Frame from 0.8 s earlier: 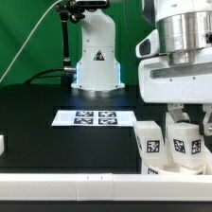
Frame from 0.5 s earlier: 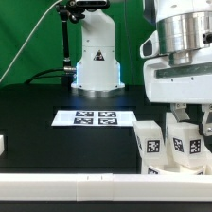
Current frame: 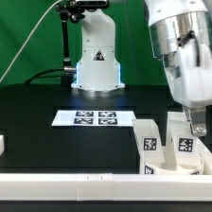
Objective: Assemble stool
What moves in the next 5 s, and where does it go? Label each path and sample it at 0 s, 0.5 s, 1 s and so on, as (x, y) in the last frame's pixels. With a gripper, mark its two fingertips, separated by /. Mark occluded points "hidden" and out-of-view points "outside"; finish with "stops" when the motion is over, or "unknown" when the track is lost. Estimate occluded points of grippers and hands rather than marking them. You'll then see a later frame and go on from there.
gripper: (195, 131)/(200, 134) (200, 131)/(195, 135) (202, 131)/(193, 137) (202, 116)/(206, 119) (196, 117)/outside (190, 115)/outside (182, 118)/outside (181, 119)/outside (183, 124)/outside (175, 137)/(202, 128) (181, 137)/(195, 132)

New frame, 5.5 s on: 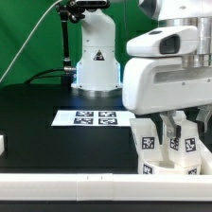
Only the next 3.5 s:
white stool leg: (185, 144) (185, 144) (192, 144) (195, 144) (197, 145) stops
gripper: (178, 136)/(196, 133) (174, 135)/(197, 135) (184, 133)/(206, 136) (187, 132)/(205, 136) (190, 131)/(202, 137) (200, 131)/(200, 138) (200, 131)/(197, 138) (202, 124)/(199, 136)

